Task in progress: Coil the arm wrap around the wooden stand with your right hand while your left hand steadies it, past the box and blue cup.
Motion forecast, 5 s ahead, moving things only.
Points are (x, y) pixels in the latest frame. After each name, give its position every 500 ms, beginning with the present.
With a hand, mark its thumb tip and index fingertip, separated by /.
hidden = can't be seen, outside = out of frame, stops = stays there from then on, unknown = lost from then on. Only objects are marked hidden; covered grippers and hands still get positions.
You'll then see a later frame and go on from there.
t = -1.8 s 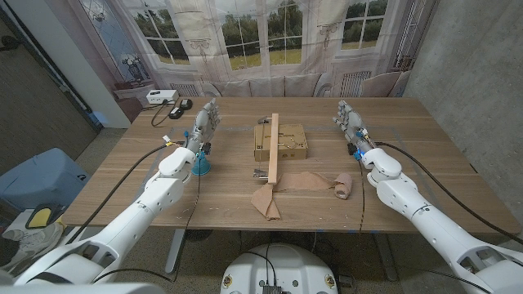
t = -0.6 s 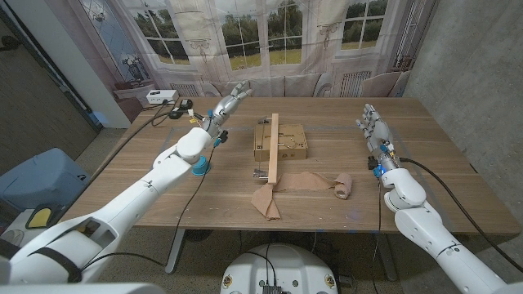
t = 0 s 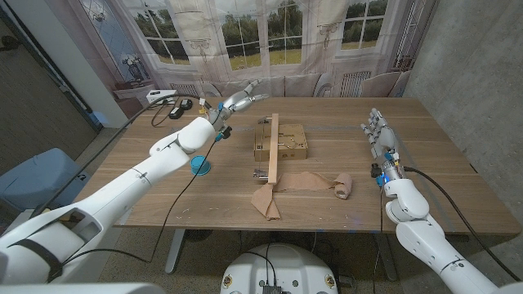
left robot hand: (268, 96)/(261, 80) (275, 105)/(268, 83) (281, 116)/(277, 87) (283, 126)/(286, 91) (282, 130)/(290, 100) (281, 132)/(294, 109) (280, 135)/(298, 119) (278, 138)/(296, 125) (275, 143)/(294, 134) (272, 149)/(293, 143) (270, 154)/(290, 152)
right robot hand: (361, 125)/(373, 109) (363, 128)/(376, 114) (366, 133)/(379, 118) (368, 135)/(383, 120) (369, 136)/(384, 122) (370, 138)/(385, 123) (371, 139)/(386, 124) (371, 138)/(387, 123) (372, 139)/(388, 125) stops

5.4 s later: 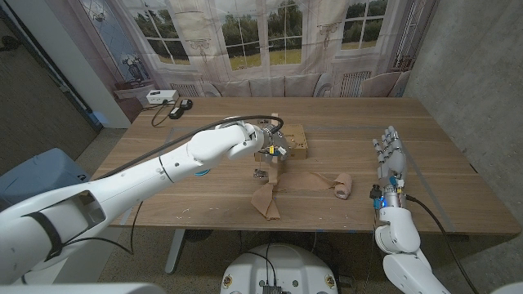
wooden clip hanger: (272, 148) (271, 148) (271, 147) (271, 146) (269, 144) (270, 139) (274, 133) (277, 124) (278, 110) (271, 106) (265, 103)
left robot hand: (269, 158)/(286, 158) (268, 159)/(283, 161) (269, 159)/(283, 161) (272, 158)/(284, 160) (280, 157)/(288, 154) (297, 146)/(299, 139) (303, 132)/(306, 123) (298, 115)/(299, 104) (291, 96)/(281, 83) (274, 88)/(268, 77) (258, 84)/(256, 73)

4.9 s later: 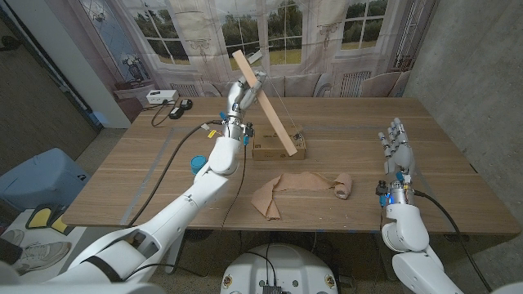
wooden clip hanger: (266, 102) (259, 106) (251, 109) (246, 110) (245, 111) stops
left robot hand: (261, 82)/(258, 72) (247, 88)/(247, 78) (234, 93)/(236, 85) (225, 97)/(227, 90) (224, 98)/(226, 91) (224, 99)/(226, 92) (223, 99)/(226, 92) (221, 100)/(222, 93) stops
right robot hand: (379, 133)/(396, 118) (385, 134)/(399, 123) (392, 136)/(402, 127) (393, 142)/(404, 132) (386, 158)/(402, 144) (372, 168)/(394, 151) (358, 175)/(378, 155) (346, 179)/(363, 157) (339, 186)/(352, 164) (333, 191)/(346, 171) (329, 191)/(343, 172)

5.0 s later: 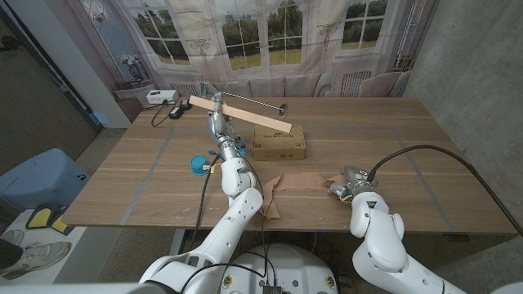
wooden clip hanger: (241, 112) (242, 112) (240, 109) (242, 108) (244, 106) (246, 104) (250, 101) (255, 98) (264, 97) (274, 98) (282, 100)
tan elastic arm wrap: (301, 188) (305, 184) (311, 177) (319, 168) (327, 159) (334, 148) (336, 134) (338, 119) (336, 97) (330, 78) (328, 65)
left robot hand: (218, 100)/(221, 92) (219, 100)/(221, 92) (216, 98)/(218, 91) (219, 96)/(220, 89) (222, 95)/(222, 87) (226, 92)/(225, 84) (230, 89)/(230, 81) (235, 86)/(235, 78) (244, 84)/(244, 76) (254, 83)/(255, 75) (263, 85)/(265, 77)
right robot hand: (329, 191)/(343, 172) (333, 180)/(350, 161) (337, 171)/(356, 148) (343, 156)/(366, 132) (349, 141)/(376, 116) (353, 126)/(383, 99) (350, 110)/(381, 79) (346, 94)/(377, 59) (337, 74)/(366, 33) (331, 51)/(359, 8) (326, 35)/(352, 0)

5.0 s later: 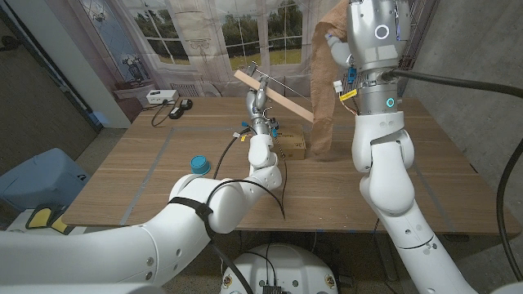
wooden clip hanger: (282, 100) (293, 103) (301, 104) (300, 103) (296, 103) (293, 103) (288, 102) (285, 99) (283, 98) (281, 96) (281, 94)
tan elastic arm wrap: (328, 65) (321, 65) (313, 63) (319, 65) (328, 69) (334, 74) (338, 73) (344, 74) (350, 83) (348, 91) (343, 97)
left robot hand: (263, 85)/(265, 77) (277, 87)/(279, 79) (286, 88)/(288, 80) (283, 87)/(286, 79) (277, 86)/(281, 78) (271, 86)/(276, 78) (264, 86)/(271, 78) (259, 85)/(267, 77) (256, 84)/(264, 77) stops
right robot hand: (326, 35)/(352, 0) (321, 22)/(345, 0) (319, 12)/(338, 0) (329, 5)/(348, 0) (348, 0)/(369, 0) (369, 0)/(391, 0) (381, 3)/(404, 0) (386, 25)/(415, 8) (389, 55)/(422, 32) (390, 78)/(421, 59) (387, 95)/(416, 79)

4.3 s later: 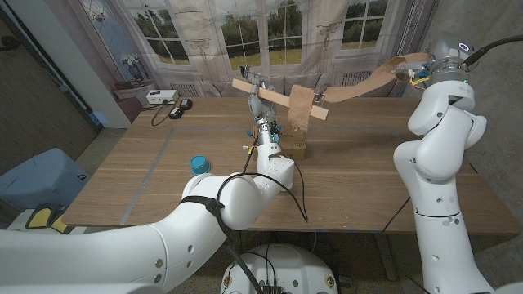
wooden clip hanger: (281, 97) (281, 95) (280, 92) (281, 90) (283, 90) (286, 90) (288, 91) (290, 92) stops
tan elastic arm wrap: (351, 88) (345, 94) (339, 101) (335, 107) (330, 115) (326, 121) (324, 125) (322, 127) (321, 126) (320, 119) (319, 108)
left robot hand: (254, 85)/(262, 78) (254, 85)/(260, 78) (254, 86)/(259, 78) (255, 85)/(258, 77) (257, 84)/(260, 77) (260, 84)/(262, 76) (263, 84)/(265, 76) (267, 84)/(268, 77) (270, 84)/(271, 78) stops
right robot hand: (391, 71)/(423, 51) (388, 88)/(418, 71) (385, 106)/(413, 91) (379, 125)/(407, 110) (368, 143)/(395, 127) (356, 155)/(382, 137) (346, 158)/(370, 137) (337, 155)/(359, 132) (328, 147)/(350, 122) (321, 131)/(344, 102) (315, 111)/(339, 80)

